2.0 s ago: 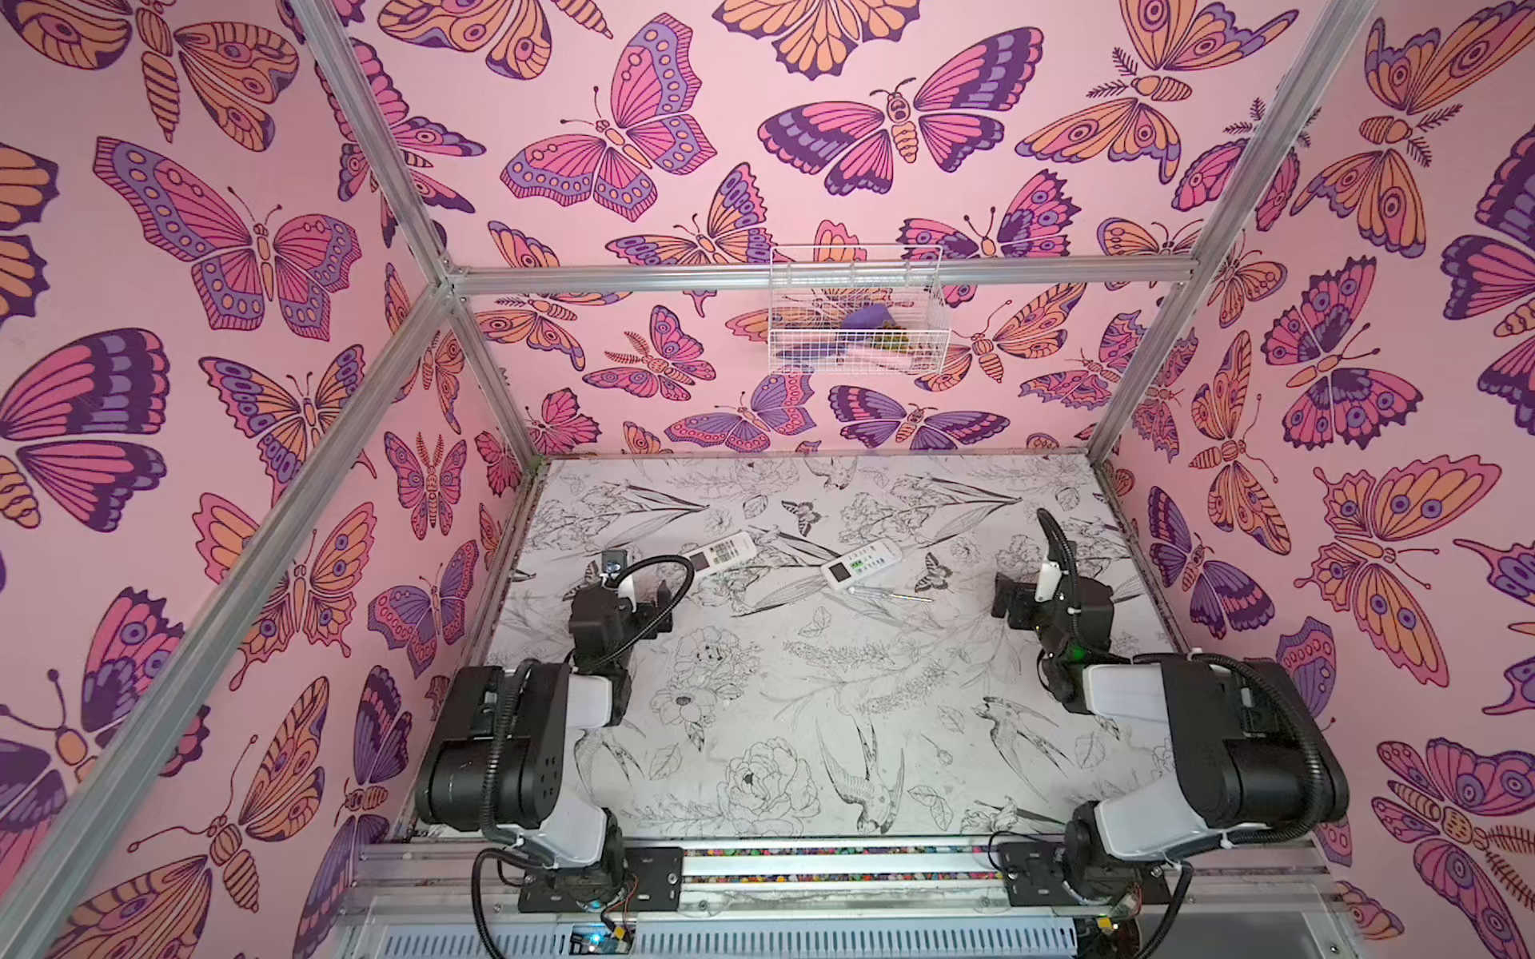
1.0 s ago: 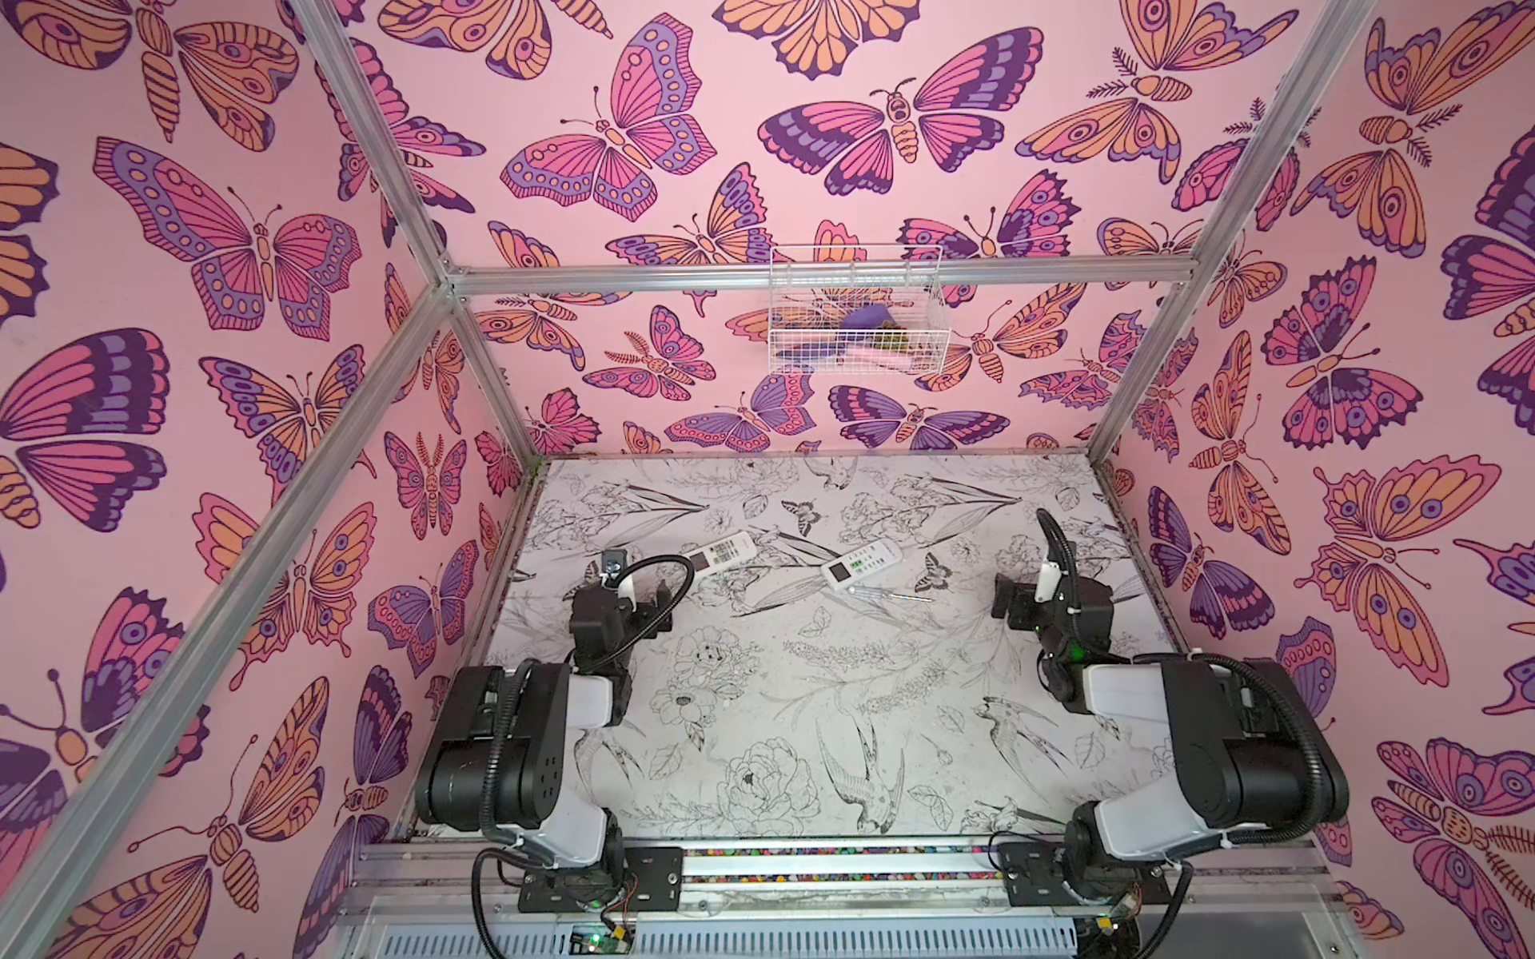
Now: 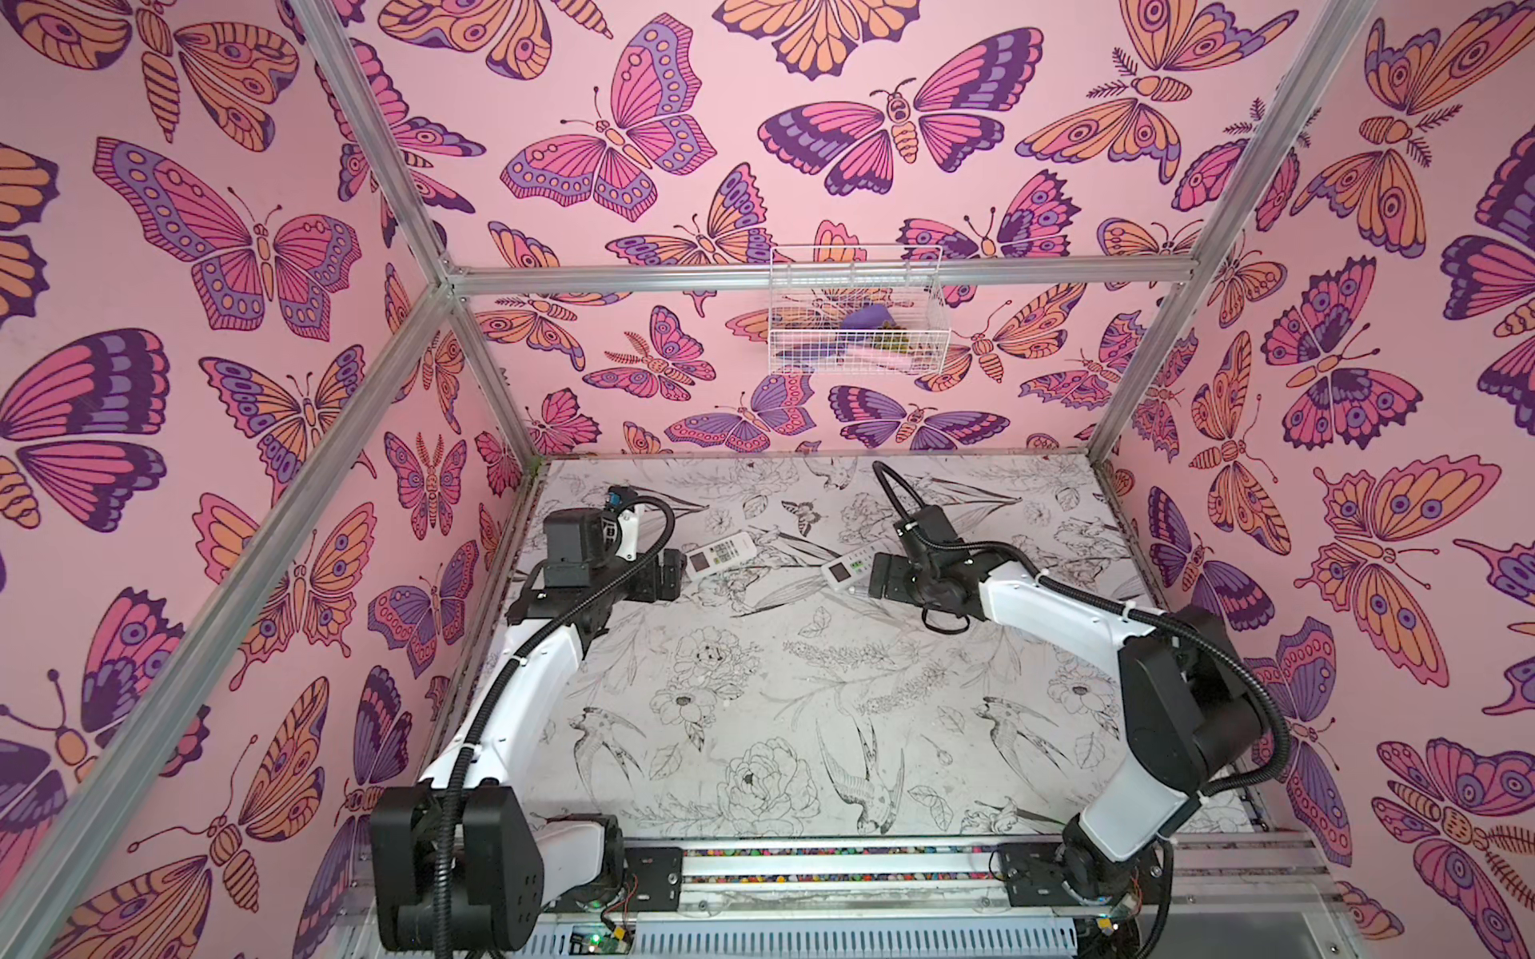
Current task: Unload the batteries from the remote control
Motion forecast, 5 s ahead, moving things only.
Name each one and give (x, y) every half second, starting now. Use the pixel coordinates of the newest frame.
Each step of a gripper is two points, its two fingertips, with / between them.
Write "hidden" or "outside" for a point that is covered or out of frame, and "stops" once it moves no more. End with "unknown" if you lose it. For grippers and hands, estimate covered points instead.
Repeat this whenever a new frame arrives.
white remote control: (859, 566) (859, 566) (842, 559) hidden hidden (861, 508) (839, 511) (799, 523) (785, 521) (774, 506) (765, 482)
left gripper: (681, 559)/(679, 590) (686, 561)/(681, 592) (686, 561)/(681, 592) (686, 561)/(681, 592) (686, 561)/(681, 592) (686, 532)/(669, 573) (765, 530)/(756, 549) (794, 537)/(789, 554) (791, 532)/(787, 549) (780, 520)/(776, 536) (765, 503)/(758, 518)
right gripper: (875, 559)/(871, 592) (859, 537)/(851, 568) (820, 527)/(847, 561) (800, 572)/(840, 586) (812, 573)/(848, 581) (842, 530)/(847, 554) (830, 542)/(839, 559) (789, 556)/(799, 573) (775, 558)/(788, 578) (787, 570)/(804, 596) (815, 590)/(837, 623)

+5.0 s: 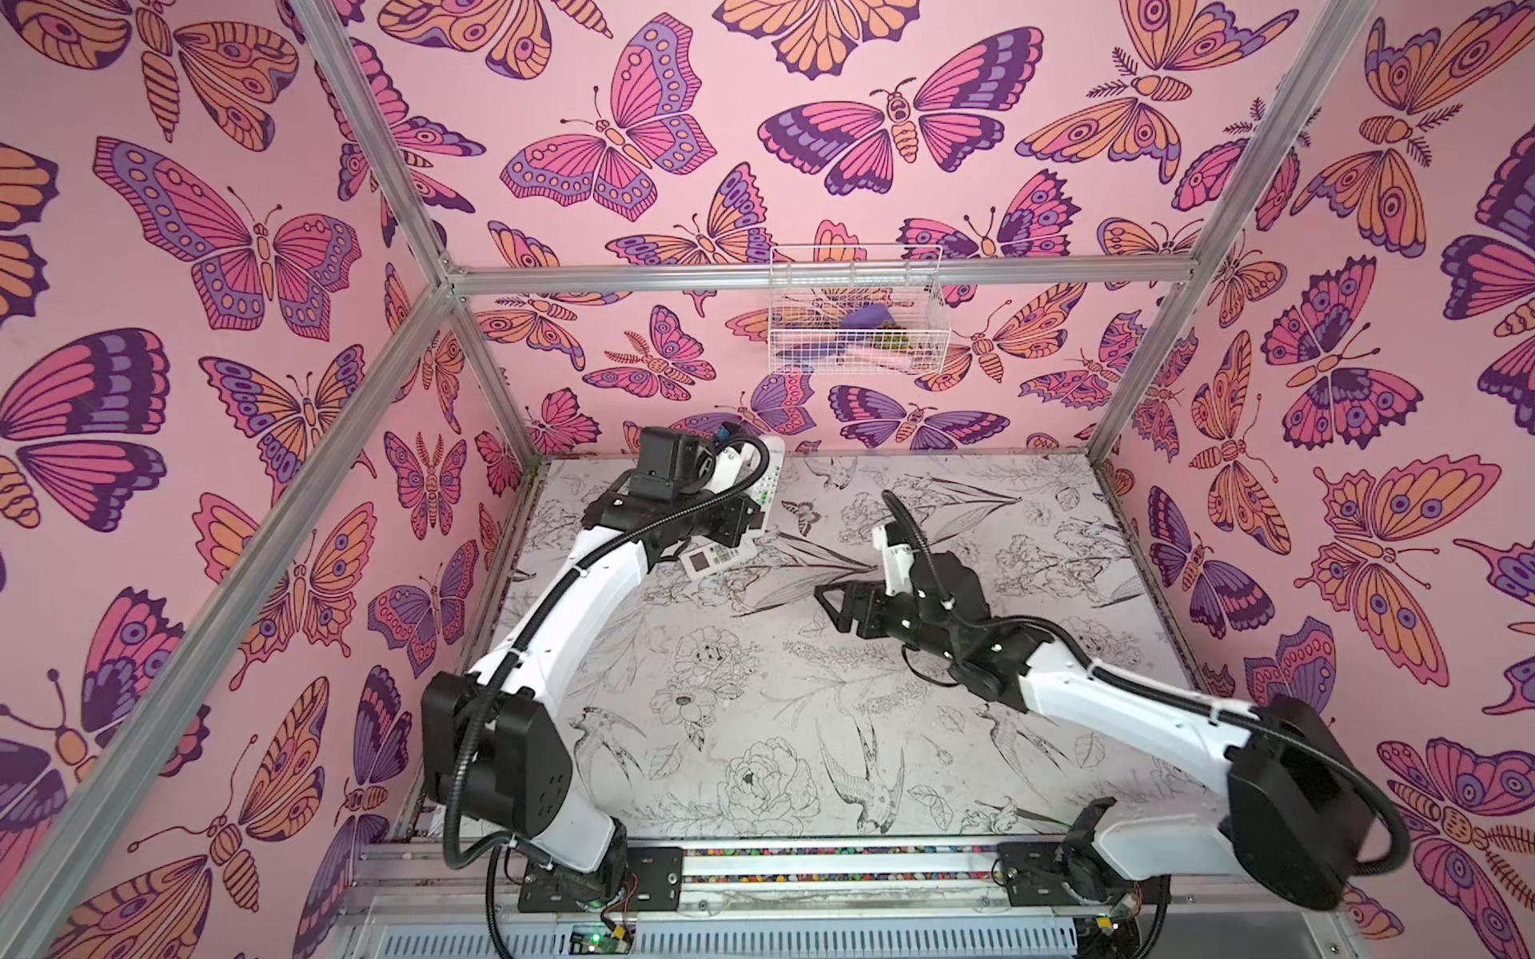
white remote control: (765, 482) (786, 492) (801, 500) (808, 502) (814, 504) (837, 503) (893, 498) (880, 526) (844, 543) (823, 547) (818, 544)
white battery cover: hidden hidden (832, 509) (838, 512) (843, 514) (867, 512) (930, 504) (918, 528) (880, 541) (859, 544) (854, 544)
left gripper: (765, 503)/(758, 518) (773, 493)/(765, 509) (781, 485)/(774, 504) (789, 480)/(783, 505) (798, 475)/(793, 505) (793, 473)/(783, 505) (754, 487)/(728, 507) (771, 507)/(758, 536) (802, 548)/(792, 565) (808, 544)/(803, 556) (803, 542)/(799, 554)
right gripper: (815, 590)/(837, 623) (854, 548)/(873, 587) (872, 520)/(888, 561) (857, 514)/(871, 550) (841, 507)/(854, 539) (858, 499)/(867, 525) (919, 495)/(929, 520) (904, 523)/(913, 539) (866, 537)/(874, 551) (842, 542)/(851, 556) (839, 537)/(849, 554)

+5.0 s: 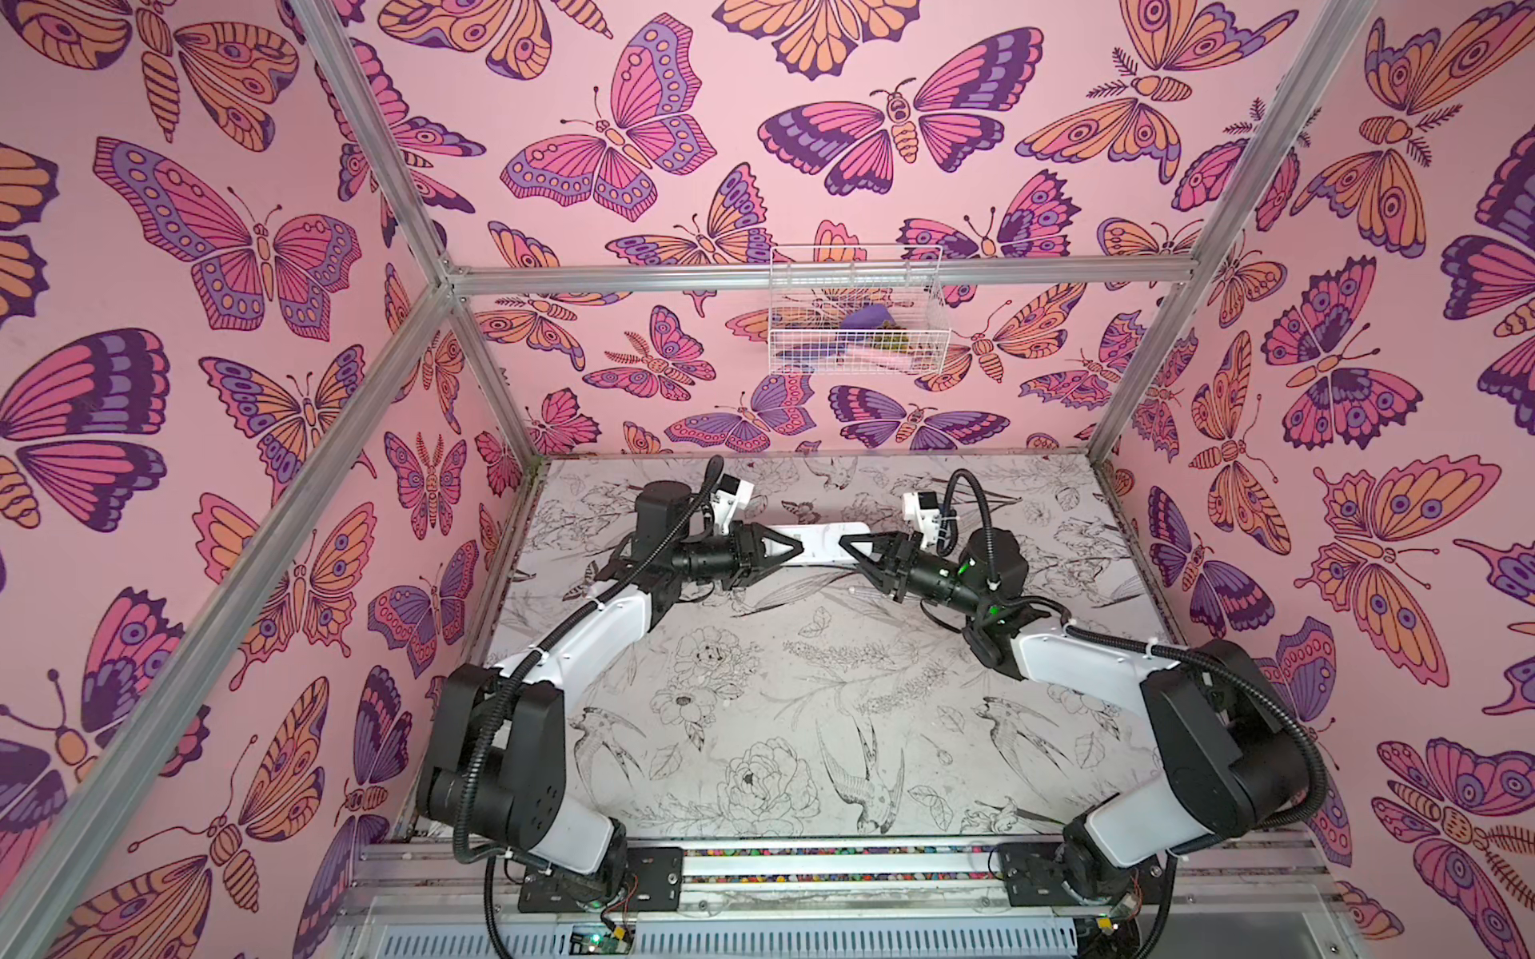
white remote control: (818, 544) (813, 559) (808, 585) (815, 599) (813, 601) (815, 604) (815, 604) (808, 604) (806, 604) (802, 611) (802, 623)
white battery cover: (854, 544) (849, 563) (842, 592) (849, 609) (847, 611) (849, 613) (849, 614) (842, 614) (849, 686) stops
left gripper: (803, 542)/(799, 554) (799, 554)/(794, 566) (796, 580)/(791, 592) (803, 595)/(799, 607) (799, 597)/(797, 609) (801, 599)/(798, 611) (801, 599)/(799, 611) (799, 599)/(796, 611) (799, 599)/(796, 611) (796, 607)/(791, 619) (797, 619)/(790, 631)
right gripper: (839, 537)/(849, 554) (856, 549)/(863, 575) (861, 583)/(873, 604) (837, 602)/(851, 616) (839, 606)/(851, 618) (843, 610)/(855, 622) (844, 616)/(856, 628) (837, 611)/(847, 623) (851, 619)/(861, 631) (887, 618)/(898, 631) (892, 597)/(911, 616)

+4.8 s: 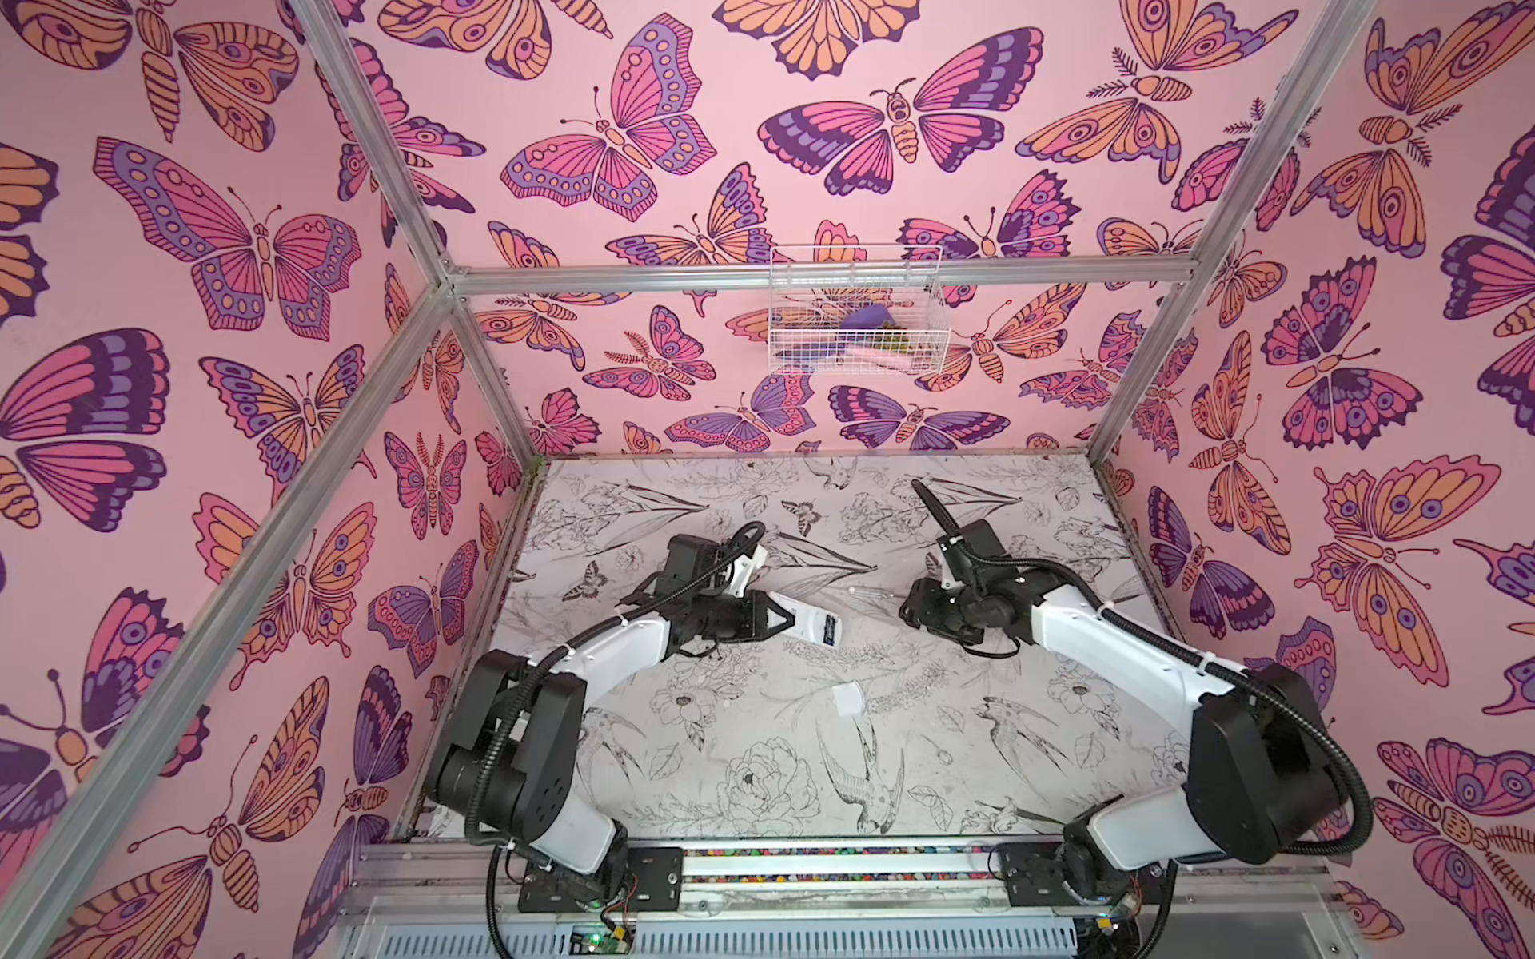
thin clear-handled screwdriver: hidden hidden hidden hidden hidden hidden hidden (938, 607) (920, 614) (887, 628) (856, 643)
left gripper: (796, 614)/(789, 626) (798, 626)/(791, 638) (797, 626)/(790, 638) (794, 626)/(787, 638) (794, 626)/(787, 638) (794, 623)/(787, 635) (803, 619)/(796, 632) (814, 620)/(808, 634) (814, 612)/(808, 627) (811, 590)/(803, 607) (828, 587)/(818, 599)
right gripper: (902, 609)/(911, 623) (878, 579)/(909, 605) (860, 569)/(897, 598) (849, 572)/(885, 601) (847, 580)/(877, 605) (872, 594)/(897, 616) (918, 606)/(935, 622) (942, 618)/(950, 631) (923, 634)/(929, 646) (895, 650)/(904, 657) (875, 688)/(883, 698)

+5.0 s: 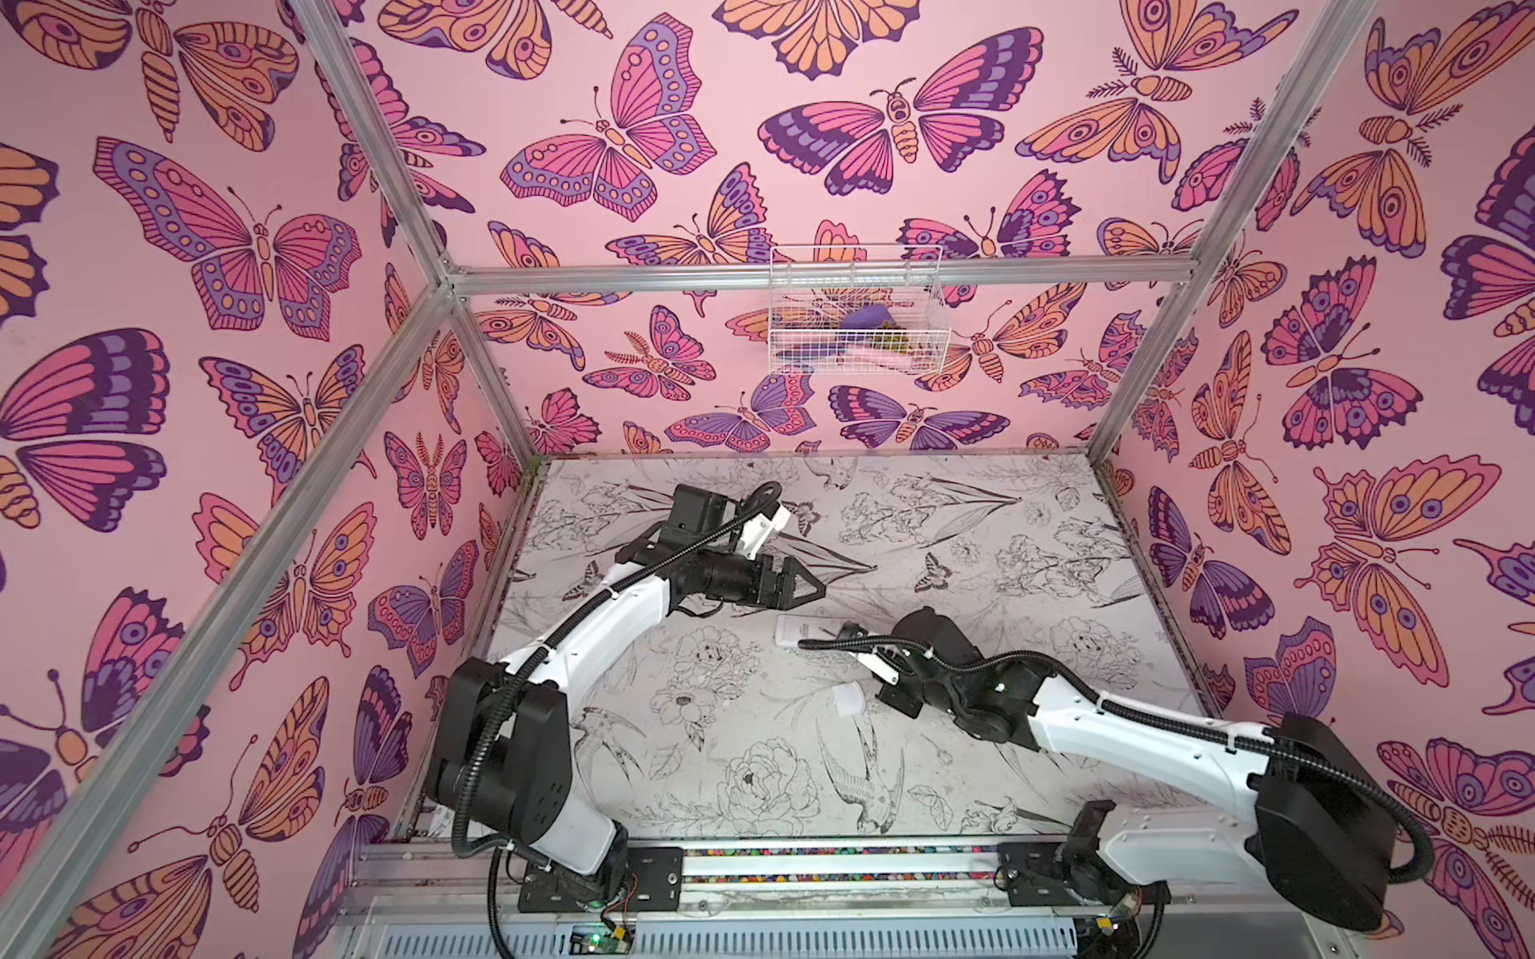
thin clear-handled screwdriver: (856, 643) hidden hidden (854, 623) (847, 611) (844, 599) (846, 598) (850, 599) (823, 582) (814, 587) (824, 602)
left gripper: (828, 587)/(818, 599) (825, 602)/(815, 611) (828, 599)/(818, 609) (822, 590)/(812, 602) (820, 575)/(812, 587) (820, 575)/(813, 585) (826, 590)/(819, 599) (828, 601)/(824, 608) (797, 583)/(794, 590) (787, 591)/(785, 598) (799, 604)/(797, 611)
right gripper: (875, 688)/(883, 698) (878, 686)/(885, 695) (885, 683)/(892, 693) (890, 669)/(899, 680) (867, 632)/(876, 641) (855, 600)/(865, 607) (855, 594)/(866, 601) (856, 591)/(868, 598) (879, 582)/(891, 601) (910, 571)/(924, 609) (882, 578)/(898, 609)

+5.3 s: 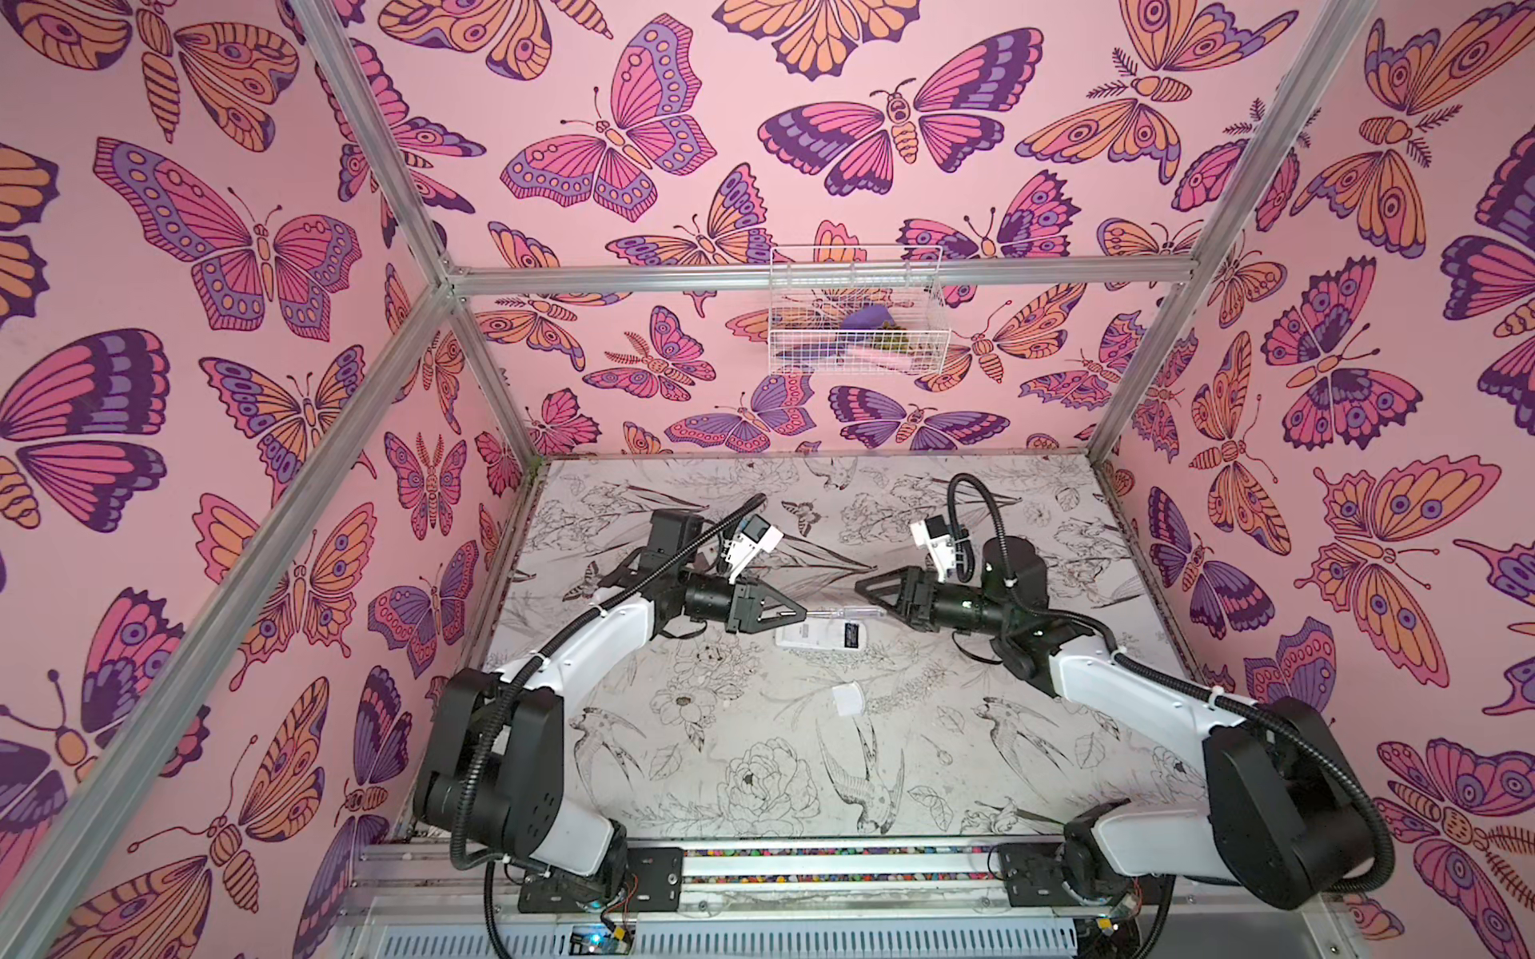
thin clear-handled screwdriver: (832, 611) (835, 609) (833, 609) (881, 597) (930, 601) (957, 621) (950, 621) (945, 621) (939, 623) (922, 631) (907, 638)
left gripper: (808, 611)/(806, 619) (813, 609)/(811, 616) (814, 608)/(811, 616) (808, 591)/(798, 605) (803, 601)/(795, 626) (801, 635)/(803, 674) (808, 619)/(813, 657) (810, 616)/(815, 652) (804, 619)/(808, 649) (791, 625)/(794, 656) (782, 635)/(784, 669)
right gripper: (856, 585)/(873, 607) (828, 602)/(837, 614) (828, 603)/(833, 611) (888, 596)/(893, 603) (944, 600)/(949, 607) (971, 616)/(976, 623) (967, 619)/(971, 626) (964, 619)/(968, 626) (956, 620)/(961, 628) (941, 628)/(945, 635) (923, 635)/(928, 643)

